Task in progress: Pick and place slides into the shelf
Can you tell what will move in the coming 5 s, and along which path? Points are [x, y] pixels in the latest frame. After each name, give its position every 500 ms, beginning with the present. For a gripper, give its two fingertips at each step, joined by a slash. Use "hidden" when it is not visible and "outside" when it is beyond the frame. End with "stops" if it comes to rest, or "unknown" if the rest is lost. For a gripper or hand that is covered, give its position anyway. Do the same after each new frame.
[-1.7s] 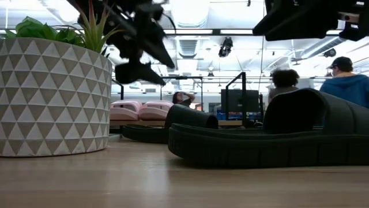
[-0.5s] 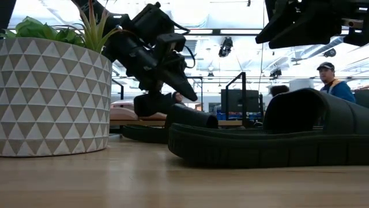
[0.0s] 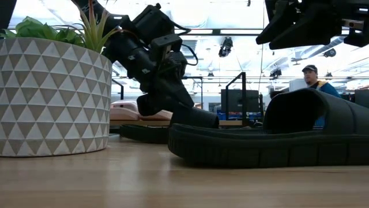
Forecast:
black slide sandal: [184, 128] [187, 103] [189, 77] [187, 48] [188, 34] [190, 28] [188, 19] [188, 11] [187, 17] [186, 18] [186, 14]
robot's left gripper: [189, 113]/[193, 105] [190, 107]/[190, 107] [194, 59]/[194, 59] [188, 28]/[188, 28] [189, 16]/[189, 16] [190, 13]/[190, 13] [188, 19]/[188, 19] [190, 9]/[190, 9] [196, 18]/[196, 18] [194, 20]/[194, 20] [194, 17]/[194, 17]
robot's right gripper: [269, 47]/[258, 42] [268, 47]/[258, 43] [256, 50]/[252, 45] [255, 43]/[256, 38] [252, 34]/[254, 31] [252, 11]/[254, 11] outside outside outside outside outside/[214, 3]

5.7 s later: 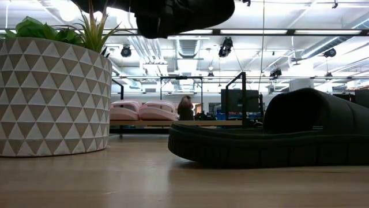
black slide sandal: [186, 12] [186, 9] [185, 11] [187, 14] [201, 18] [215, 18] [223, 12] [223, 3] [220, 1] [217, 1] [217, 1]
robot's left gripper: [196, 14]/[196, 14] [196, 10]/[196, 10] [196, 13]/[196, 13] [196, 15]/[196, 19] [178, 24]/[180, 37] [180, 16]/[180, 31] [178, 8]/[175, 25] [182, 1]/[177, 18] [183, 2]/[179, 18] outside/[181, 16] [187, 10]/[187, 20]
robot's right gripper: outside outside outside/[203, 0] outside [214, 4]/[214, 4] [230, 9]/[230, 9] outside outside outside outside outside

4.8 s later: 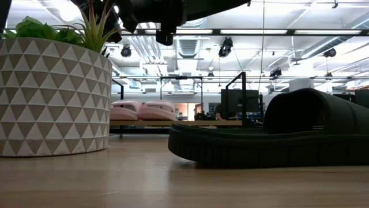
black slide sandal: [216, 1] [213, 4] [201, 15] [196, 29] [199, 34] [201, 40] [203, 43] [205, 42] [209, 37] stops
robot's left gripper: [185, 0]/[183, 17] [184, 17]/[184, 21] [170, 28]/[170, 31] [170, 41]/[170, 43] [175, 46]/[175, 48] [176, 42]/[175, 44] [176, 42]/[176, 45] [178, 42]/[177, 44] [185, 38]/[184, 40] [187, 35]/[187, 37] [187, 32]/[186, 35]
robot's right gripper: outside outside outside [213, 1]/[216, 1] [197, 20]/[200, 17] [199, 23]/[203, 20] [203, 29]/[207, 26] [205, 30]/[210, 27] [207, 31]/[212, 28] [213, 31]/[216, 27] [217, 35]/[217, 35]

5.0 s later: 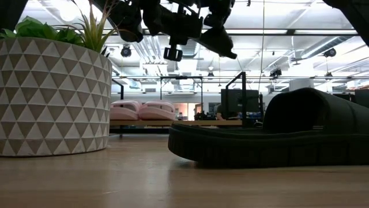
black slide sandal: [210, 39] [212, 38] [209, 38] [206, 38] [199, 41] [196, 65] [194, 85] [191, 103] [189, 106] stops
robot's left gripper: [187, 32]/[186, 35] [186, 26]/[186, 38] [186, 40]/[189, 52] [181, 29]/[182, 31] outside outside outside [114, 2]/outside stops
robot's right gripper: [217, 35]/[217, 35] [215, 34]/[215, 34] [217, 36]/[217, 36] [211, 38]/[211, 38] [196, 37]/[196, 37] [189, 63]/[189, 63] [186, 86]/[186, 86] [184, 94]/[184, 94] [184, 97]/[184, 97] [182, 97]/[182, 97] [184, 101]/[183, 96]

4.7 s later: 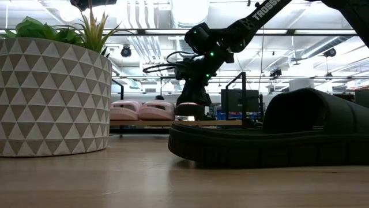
robot's left gripper: [115, 3]/outside [115, 3]/outside [123, 5]/[122, 0] [125, 6]/[125, 1] [125, 8]/[125, 3] [126, 8]/[125, 3] [124, 16]/[123, 12] [123, 16]/[121, 13] [122, 16]/[122, 13] [122, 18]/[122, 14] [126, 24]/[126, 21]
robot's right gripper: [182, 98]/[182, 96] [185, 102]/[184, 96] [187, 97]/[187, 90] [188, 86]/[188, 80] [186, 77]/[187, 72] [191, 69]/[193, 65] [215, 61]/[213, 61] [225, 32]/[227, 36] [231, 15]/[241, 23] [229, 23]/[247, 32] [223, 69]/[245, 73]

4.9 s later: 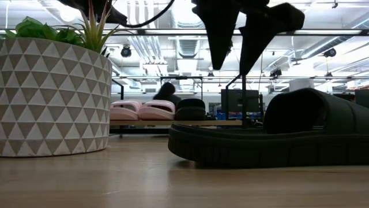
black slide sandal: [285, 132] [285, 132] [285, 132] [285, 132] [287, 133] [293, 125] [297, 103] [231, 56] [207, 27] [206, 44] [192, 40]
robot's left gripper: [125, 22]/[125, 20] [128, 29]/[128, 27] [129, 29]/[129, 27] [129, 31]/[129, 30] [134, 40]/[133, 39] [136, 44]/[135, 43] [135, 42]/[135, 42] [133, 34]/[132, 33] [122, 10]/[120, 4] [116, 2]/outside [116, 3]/outside
robot's right gripper: [219, 68]/[241, 73] [233, 74]/[256, 75] [251, 82]/[268, 81] [262, 76]/[273, 77] [308, 108]/[316, 102] [351, 127]/[360, 115] [365, 126]/[367, 120] [258, 105]/[258, 105] [195, 29]/[195, 29] [203, 43]/[203, 43] [210, 64]/[210, 64]

